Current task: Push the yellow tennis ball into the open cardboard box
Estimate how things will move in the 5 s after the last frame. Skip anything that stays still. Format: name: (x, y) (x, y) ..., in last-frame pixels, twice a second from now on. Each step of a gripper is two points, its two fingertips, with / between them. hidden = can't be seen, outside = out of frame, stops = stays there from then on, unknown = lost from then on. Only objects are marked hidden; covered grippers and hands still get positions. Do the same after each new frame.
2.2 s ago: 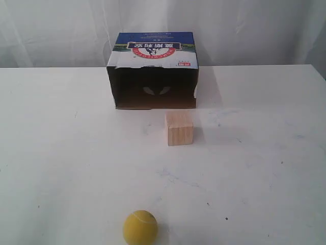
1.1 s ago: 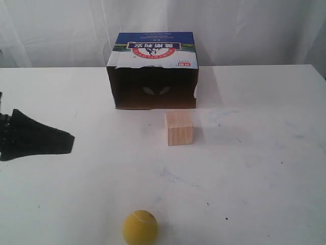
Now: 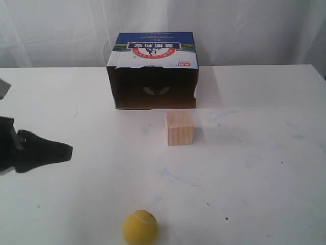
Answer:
robot's left gripper: (69, 151)/(71, 151) (121, 211)/(122, 212) (127, 227)/(128, 229) (131, 213)/(133, 214) (133, 239)/(134, 241) (135, 240)/(137, 242) (140, 238)/(142, 240) (132, 236)/(134, 238) (125, 207)/(127, 208) (139, 218)/(141, 220) (154, 208)/(155, 210)

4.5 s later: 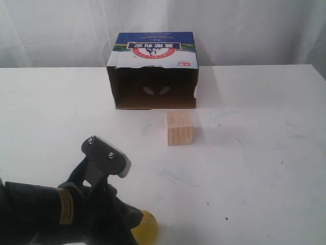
yellow tennis ball: (140, 228) (140, 228) (140, 228) (142, 227) (141, 223) (130, 203) (123, 187) (118, 178) (110, 169) (97, 156) (92, 143)
robot's left gripper: (139, 218)/(141, 220) (154, 208)/(155, 210) (146, 220)/(148, 222) (153, 222)/(155, 224) (152, 205)/(153, 207) (140, 189)/(141, 191) (132, 195)/(133, 197) (131, 172)/(133, 174) (105, 170)/(107, 171) (64, 147)/(66, 148) (83, 134)/(84, 134)

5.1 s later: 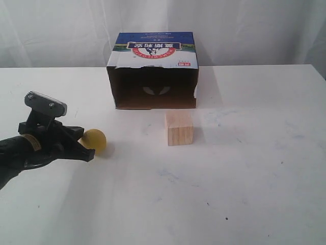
yellow tennis ball: (93, 142) (95, 141) (99, 141) (101, 142) (104, 141) (112, 137) (123, 133) (136, 128) (155, 105) (173, 70) (176, 64)
robot's left gripper: (84, 131)/(86, 132) (88, 129)/(89, 130) (94, 126)/(96, 126) (85, 131)/(87, 131) (99, 133)/(100, 133) (110, 112)/(111, 113) (120, 114)/(121, 115) (130, 156)/(131, 157) (142, 94)/(143, 94) (140, 119)/(141, 120) (136, 126)/(137, 126)

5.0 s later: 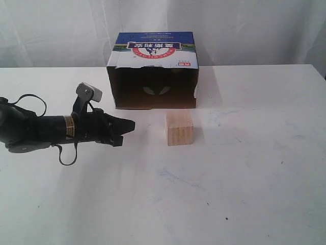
robot's left gripper: (136, 126)/(137, 126) (109, 111)/(110, 111) (28, 119)/(30, 120) outside outside outside outside outside stops

